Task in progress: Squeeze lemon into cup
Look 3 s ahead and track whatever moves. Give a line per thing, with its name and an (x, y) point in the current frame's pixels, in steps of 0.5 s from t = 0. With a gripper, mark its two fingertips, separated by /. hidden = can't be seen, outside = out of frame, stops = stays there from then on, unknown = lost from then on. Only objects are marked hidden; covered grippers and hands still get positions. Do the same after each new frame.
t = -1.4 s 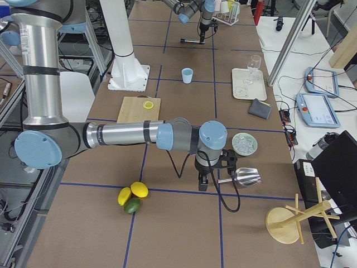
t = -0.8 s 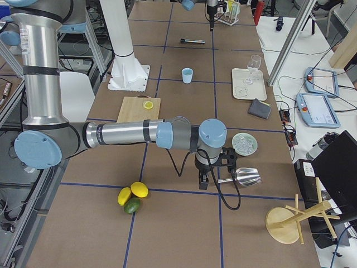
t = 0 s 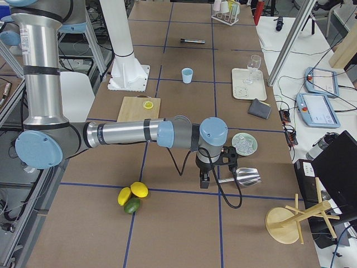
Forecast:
robot's left gripper: outside/(210, 0) outside outside outside stops

